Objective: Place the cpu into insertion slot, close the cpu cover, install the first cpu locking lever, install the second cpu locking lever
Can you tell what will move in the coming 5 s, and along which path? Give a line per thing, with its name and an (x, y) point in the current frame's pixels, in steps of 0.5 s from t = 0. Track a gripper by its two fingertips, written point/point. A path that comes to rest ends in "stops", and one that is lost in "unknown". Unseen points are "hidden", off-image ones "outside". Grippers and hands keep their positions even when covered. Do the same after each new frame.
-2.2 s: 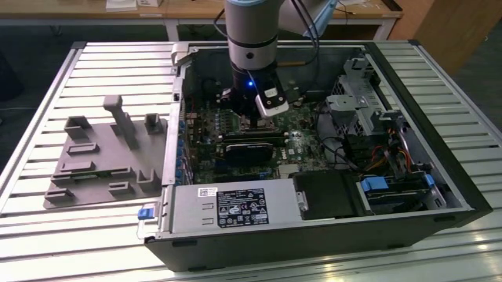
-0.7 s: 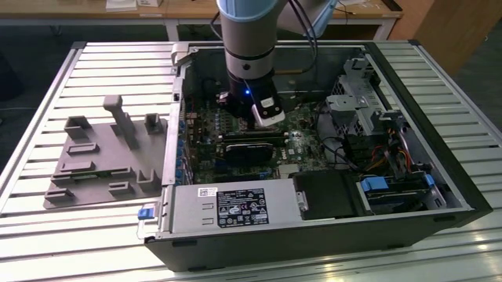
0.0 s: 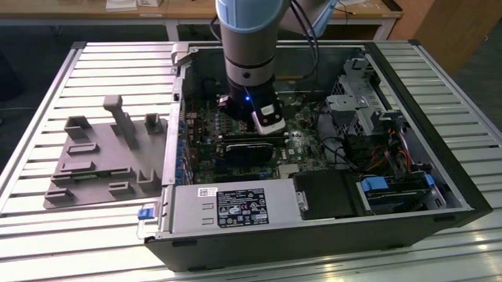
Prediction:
gripper: (251, 131)/(251, 131) (250, 131)/(250, 131) (248, 132)/(248, 132) (246, 132)/(246, 132) (244, 132)/(244, 132) (242, 132)/(242, 132) stops

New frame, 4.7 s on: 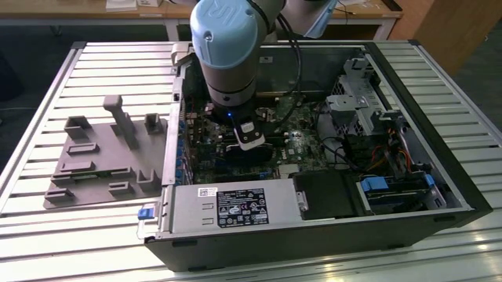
gripper: (238, 133)/(238, 133) (238, 133)/(238, 133) (238, 133)/(238, 133) (238, 131)/(238, 131) (238, 129)/(238, 129) (238, 127)/(238, 127) (239, 129)/(239, 129) (242, 129)/(242, 129) (247, 129)/(247, 129) (250, 127)/(250, 127) (252, 125)/(252, 125)

